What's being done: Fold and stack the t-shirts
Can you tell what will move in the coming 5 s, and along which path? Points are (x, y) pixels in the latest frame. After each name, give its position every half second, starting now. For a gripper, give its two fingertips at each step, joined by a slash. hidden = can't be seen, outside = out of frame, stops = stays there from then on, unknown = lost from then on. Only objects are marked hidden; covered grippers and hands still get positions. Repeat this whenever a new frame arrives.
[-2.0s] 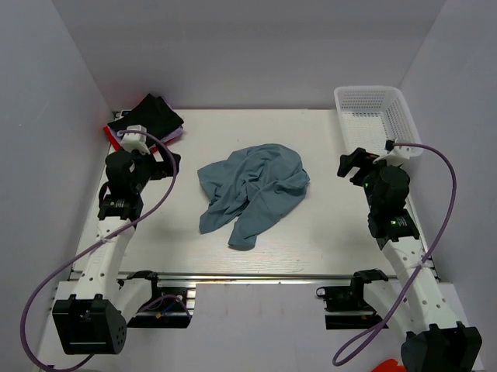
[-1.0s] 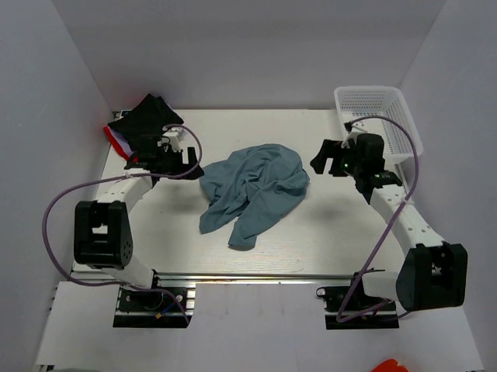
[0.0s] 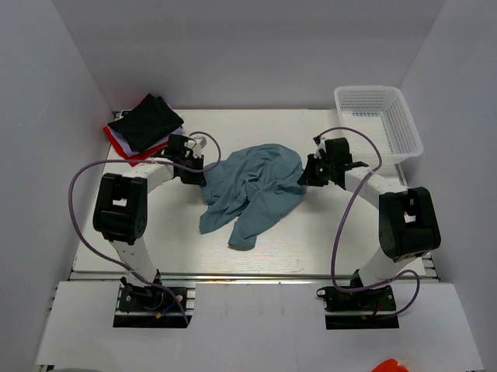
teal t-shirt: (254, 190) (251, 177) (251, 146) (258, 135) (266, 148) (262, 183) (258, 195) stops
robot's left gripper: (205, 183)/(205, 183) (187, 147)/(187, 147) (127, 105)/(127, 105) (72, 95)/(72, 95) (42, 101)/(42, 101) (123, 106)/(123, 106) (175, 149)/(175, 149) (166, 137)/(188, 134) (174, 185)/(196, 179) (210, 237)/(230, 237) (213, 268)/(228, 271)
robot's right gripper: (299, 182)/(299, 182) (319, 148)/(319, 148) (376, 102)/(376, 102) (450, 68)/(450, 68) (483, 78)/(483, 78) (386, 95)/(386, 95) (327, 140)/(327, 140) (313, 131)/(335, 131) (314, 157)/(337, 161) (316, 201)/(337, 208) (321, 204)/(338, 210)

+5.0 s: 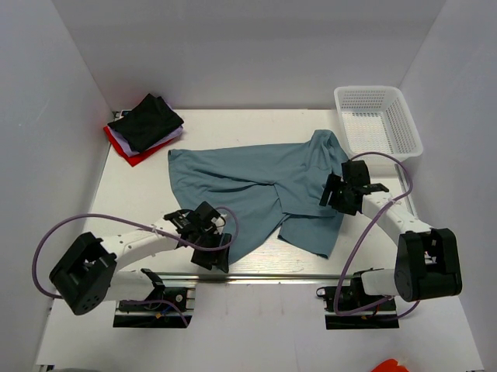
teal t-shirt: (258, 195) (258, 195) (259, 192) (260, 186) (260, 188) (260, 188) (260, 188) (268, 183) (288, 171) (295, 151) (292, 155)
robot's left gripper: (212, 268)/(228, 271) (219, 263)/(219, 263) (214, 246)/(214, 246) (212, 226)/(212, 226) (209, 234)/(209, 234) (209, 234)/(209, 234) (209, 234)/(209, 234) (206, 214)/(206, 214) (173, 163)/(173, 163) (73, 158)/(73, 158) (61, 142)/(61, 142)
robot's right gripper: (321, 204)/(338, 210) (320, 208)/(336, 213) (325, 210)/(325, 210) (331, 192)/(331, 192) (320, 207)/(332, 212) (322, 202)/(334, 206) (329, 202)/(329, 202) (337, 160)/(337, 160) (383, 78)/(383, 78) outside outside

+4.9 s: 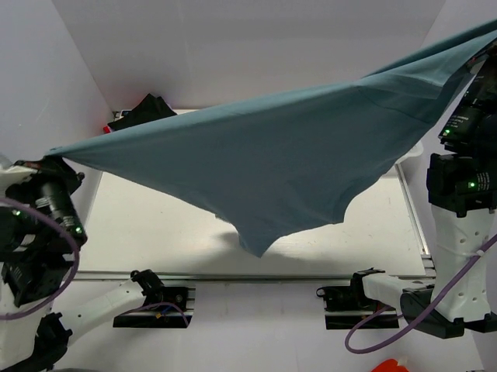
teal t-shirt: (294, 151) (284, 176) (267, 148) (286, 142) (273, 196) (266, 218) (262, 208) (258, 195) stops
robot's left gripper: (53, 149)/(53, 149) (124, 116)/(124, 116) (115, 99)/(115, 99) (32, 110)/(32, 110) (8, 116)/(8, 116) (130, 130)/(130, 130) (162, 131)/(162, 131) (163, 120)/(183, 115) (182, 107)/(206, 106) (244, 198)/(263, 211) (262, 246)/(275, 266)
robot's right gripper: outside (440, 38)/(440, 38) (414, 56)/(414, 56) outside outside (413, 115)/(413, 115) (362, 121)/(362, 121) (341, 101)/(347, 102) (329, 95)/(353, 96) (326, 156)/(349, 160) (330, 167)/(352, 176)

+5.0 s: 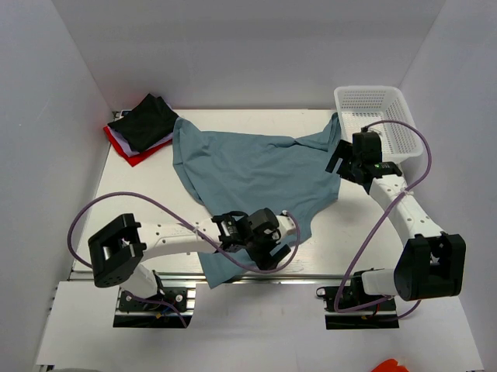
teal t-shirt: (258, 193) (258, 193) (256, 191) (255, 188) (255, 185) (272, 176) (288, 167) (306, 162) (322, 165) (318, 148) (321, 125)
robot's left gripper: (262, 246)/(275, 266) (264, 253)/(271, 264) (262, 249)/(262, 249) (262, 241)/(262, 241) (248, 207)/(248, 207) (223, 139)/(223, 139) (194, 93)/(194, 93) (176, 99)/(176, 99) (179, 73)/(179, 73) (217, 53)/(217, 53) (195, 40)/(195, 40)
robot's right gripper: (330, 167)/(352, 176) (329, 178)/(351, 188) (330, 187)/(348, 197) (330, 192)/(336, 195) (331, 172)/(331, 172) (362, 91)/(362, 91) (414, 44)/(414, 44) outside outside (438, 36)/(438, 36) (454, 25)/(454, 25)

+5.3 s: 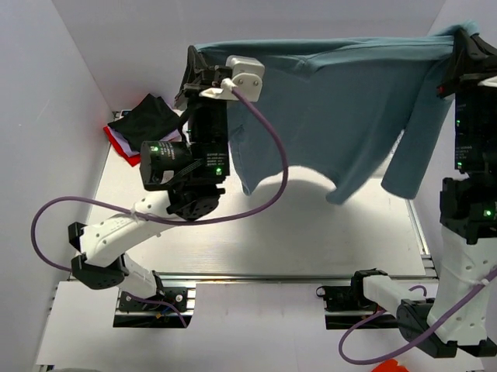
teal t-shirt: (322, 112) (315, 154) (318, 185) (302, 198) (284, 174) (277, 161) (274, 132) (290, 145) (291, 172) (272, 186) (264, 178)
robot's left gripper: (192, 44)/(192, 44) (175, 56)/(175, 56) (193, 86)/(193, 86) (233, 97)/(233, 97) (211, 99)/(211, 99) (206, 91)/(206, 91) (176, 56)/(176, 56) (140, 60)/(140, 60) (125, 74)/(125, 74) (189, 67)/(189, 67) (201, 103)/(201, 103)
robot's right gripper: (467, 26)/(467, 26) outside outside (377, 95)/(377, 95) (343, 98)/(343, 98) (339, 88)/(339, 88) (368, 59)/(368, 59) (436, 52)/(436, 52) (467, 74)/(467, 74) (351, 73)/(351, 73) (313, 106)/(313, 106)

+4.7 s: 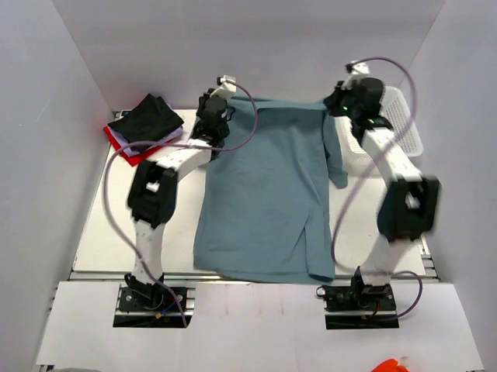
teal t-shirt: (268, 191) (261, 170) (260, 170) (260, 170) (260, 170) (260, 169) (260, 170) (262, 176) stops
robot's left gripper: (200, 97)/(200, 97) (202, 95)/(202, 95) (188, 100)/(208, 99) (199, 70)/(224, 73) (213, 172)/(233, 174) (203, 206)/(224, 205) (232, 229)/(250, 231) (290, 254)/(300, 267) (255, 197)/(276, 209) (193, 164)/(216, 162) (184, 171)/(204, 165)
robot's right gripper: (327, 100)/(327, 100) (314, 100)/(314, 100) (302, 98)/(321, 94) (295, 86)/(317, 80) (293, 183)/(311, 186) (286, 211)/(303, 215) (288, 172)/(306, 180) (283, 150)/(301, 151) (302, 144)/(324, 148) (278, 207)/(297, 208) (272, 209)/(291, 213)

